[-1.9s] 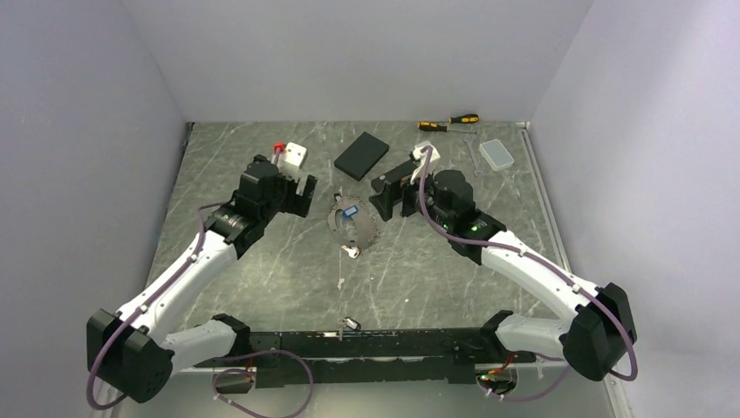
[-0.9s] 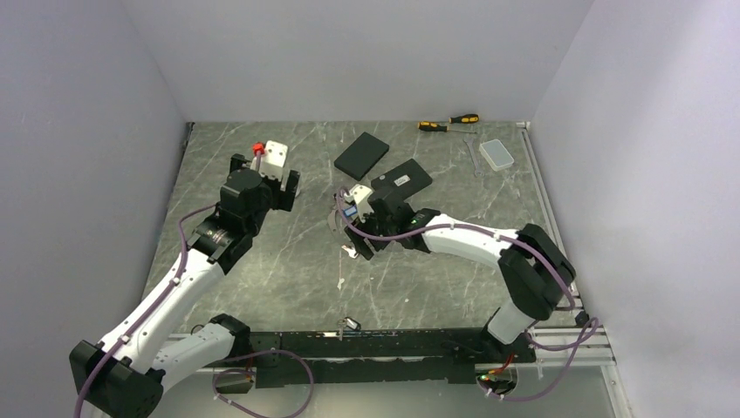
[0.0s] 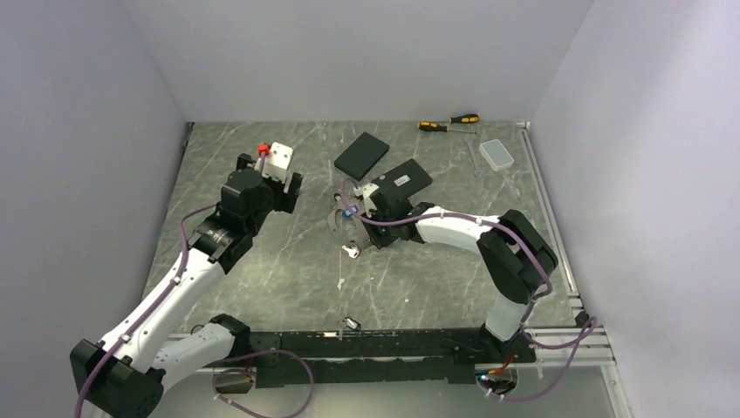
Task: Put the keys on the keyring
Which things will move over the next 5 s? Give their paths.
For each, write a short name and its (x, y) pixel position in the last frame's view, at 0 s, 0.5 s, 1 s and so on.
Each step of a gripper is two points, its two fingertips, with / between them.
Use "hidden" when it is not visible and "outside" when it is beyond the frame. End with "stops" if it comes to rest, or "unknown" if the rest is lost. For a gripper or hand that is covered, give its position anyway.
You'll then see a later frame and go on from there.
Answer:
robot's left gripper: (260, 172)/(292, 184) (262, 173)/(294, 185) (263, 173)/(295, 185) (265, 173)/(296, 186) (285, 179)/(311, 196) (313, 192)/(331, 213) stops
robot's right gripper: (372, 242)/(377, 238) (373, 241)/(379, 237) (368, 239)/(374, 236) (369, 235)/(369, 235) (378, 236)/(378, 236) (380, 228)/(380, 228) (377, 236)/(389, 230) (378, 234)/(388, 230) (379, 227)/(390, 225) (379, 227)/(384, 226) (376, 228)/(382, 227)

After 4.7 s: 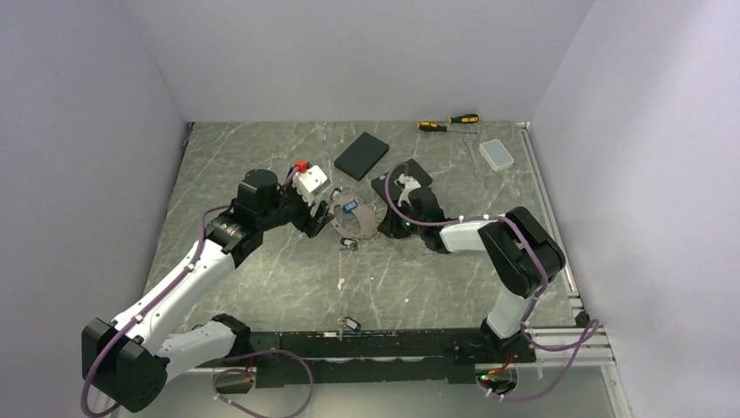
large metal keyring with tags: (354, 219) (354, 219) (356, 217) (359, 233) (355, 234) (361, 247) (349, 245) (346, 247) (349, 247) (343, 248) (343, 255)
robot's left gripper: (317, 194)/(334, 216) (317, 195)/(334, 216) (319, 196)/(334, 216) (330, 206)/(339, 225) (339, 214)/(343, 231) (345, 215)/(345, 233) (348, 219)/(347, 231) (348, 224)/(348, 226) (347, 223)/(347, 223) (340, 229)/(340, 229) (337, 233)/(337, 233)
robot's right gripper: (379, 228)/(384, 227) (377, 229)/(378, 229) (378, 221)/(378, 221) (367, 213)/(367, 213) (362, 213)/(363, 213) (355, 223)/(355, 222) (351, 223)/(351, 223) (350, 223)/(350, 223) (346, 230)/(349, 208) (351, 235)/(354, 214) (351, 249)/(351, 231)

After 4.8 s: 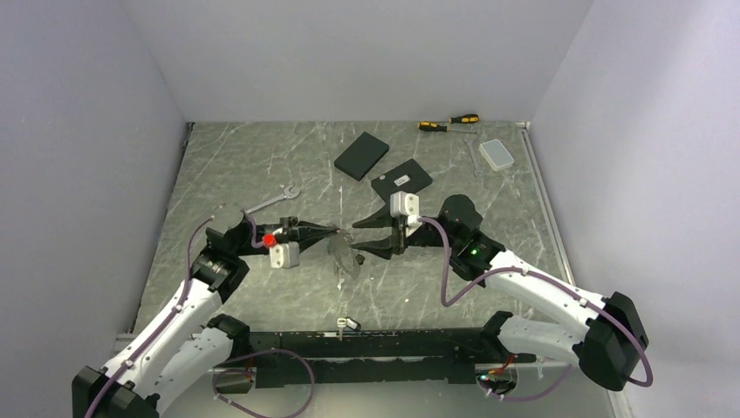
large metal keyring with tags: (343, 253) (343, 259) (344, 256) (345, 251) (346, 249) (340, 235) (327, 219) (313, 216) (308, 211) stops
robot's left gripper: (338, 230)/(338, 230) (336, 237)/(336, 237) (338, 238)/(338, 238) (342, 229)/(342, 229) (342, 228)/(342, 228) (336, 215)/(336, 215) (320, 200)/(320, 200) (304, 193)/(304, 193) stops
robot's right gripper: (351, 245)/(352, 227) (350, 248)/(350, 231) (347, 239)/(348, 225) (346, 236)/(347, 223) (345, 231)/(347, 219) (353, 220)/(359, 207) (353, 258)/(357, 246) (355, 310)/(355, 296) (351, 316)/(350, 303) stops

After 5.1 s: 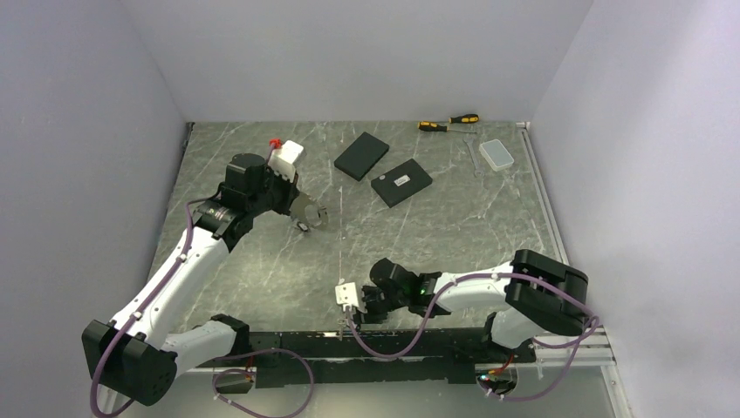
key with black tag: (348, 324) (348, 325) (348, 326) (348, 326) (348, 326) (348, 326) (346, 327) (344, 322) (346, 303) stops
robot's right gripper: (353, 320)/(351, 307) (352, 321)/(349, 307) (343, 320)/(340, 303) (342, 324)/(338, 309) (341, 322)/(338, 311) (342, 322)/(339, 312) (341, 319)/(340, 317) (341, 313)/(341, 313) (347, 291)/(347, 291) (348, 298)/(348, 291) (349, 300)/(350, 295)

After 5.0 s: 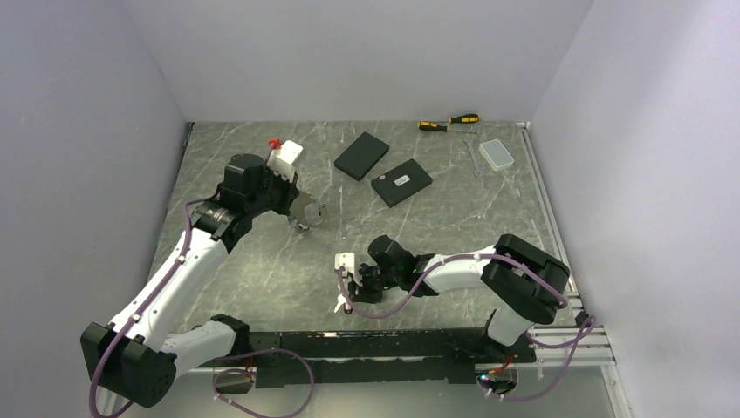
key with black tag: (343, 305) (343, 305) (343, 305) (343, 305) (344, 304) (345, 303) (347, 303) (347, 303) (346, 303) (355, 277) (367, 251)
robot's right gripper: (349, 300)/(350, 295) (353, 298)/(353, 293) (351, 300)/(351, 287) (347, 296)/(347, 283) (346, 295)/(346, 291) (347, 296)/(347, 291) (349, 296)/(349, 290) (349, 294)/(349, 291) (349, 292)/(349, 292) (351, 277)/(351, 276) (363, 248)/(363, 248)

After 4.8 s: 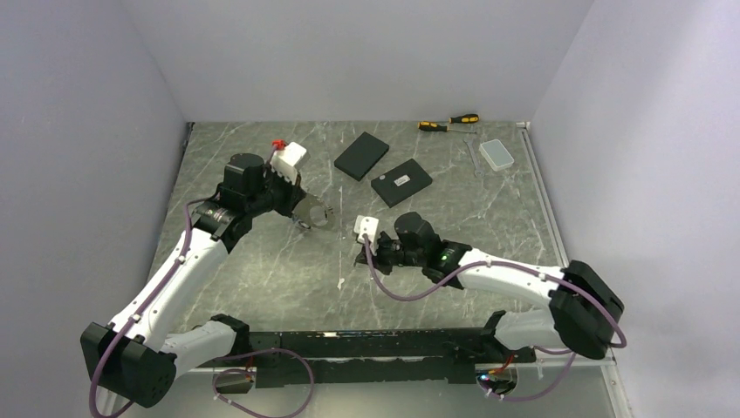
large metal keyring with tags: (312, 211) (327, 221) (339, 229) (346, 231) (348, 233) (351, 235) stops
key with black tag: (362, 260) (374, 233) (379, 214) (367, 214) (362, 220) (358, 224) stops
robot's left gripper: (305, 193)/(305, 193) (320, 200)/(320, 200) (331, 210)/(331, 210) (341, 210)/(341, 210) (344, 214)/(344, 214) (345, 218)/(345, 218) stops
robot's right gripper: (356, 259)/(357, 259) (377, 228)/(377, 228) (379, 208)/(379, 208) (368, 208)/(368, 208) (361, 217)/(362, 217) (360, 218)/(360, 218) (354, 217)/(354, 217) stops

